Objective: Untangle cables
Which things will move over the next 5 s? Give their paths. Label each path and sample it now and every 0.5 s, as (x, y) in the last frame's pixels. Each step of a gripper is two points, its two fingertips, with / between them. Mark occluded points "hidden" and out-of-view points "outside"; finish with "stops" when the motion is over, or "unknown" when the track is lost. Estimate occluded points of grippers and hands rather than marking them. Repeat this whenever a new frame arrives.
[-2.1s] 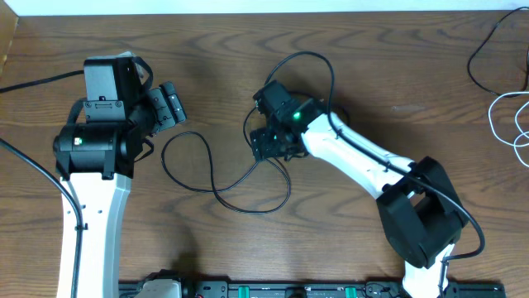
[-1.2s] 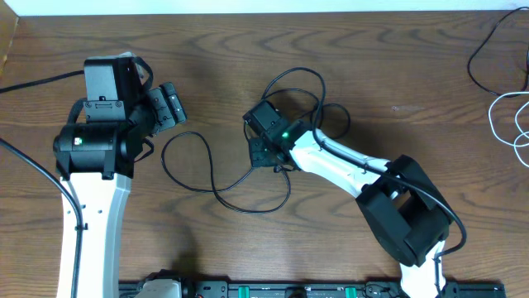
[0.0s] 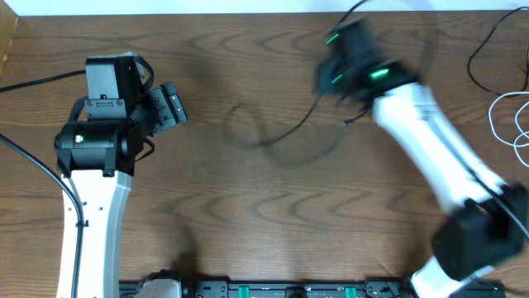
long black cable: (312, 120) (473, 108) (497, 121) (501, 139) (493, 154) (487, 158) (487, 158) (487, 158) (487, 158) hidden (487, 158)
robot's right gripper: (335, 67)/(335, 67) outside outside outside outside outside (425, 63)/(471, 68) (384, 91)/(432, 88) (389, 70)/(439, 65) (379, 80)/(430, 71) (389, 146)/(439, 139)

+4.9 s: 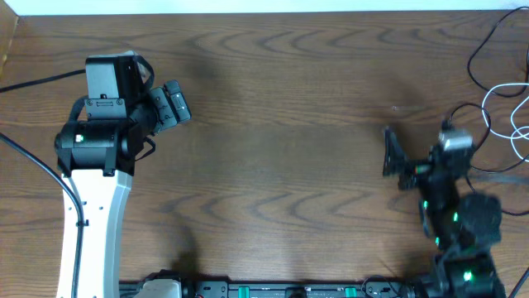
robot's left gripper: (135, 112)/(179, 97) (135, 112)/(179, 97) (135, 112)/(179, 97) (135, 112)/(179, 97) (134, 112)/(178, 97) (120, 126)/(168, 110) (120, 143)/(165, 129) (132, 161)/(176, 152) (140, 169)/(184, 164) stops
robot's right gripper: (387, 129)/(438, 121) (388, 162)/(435, 157) (383, 169)/(428, 164) stops

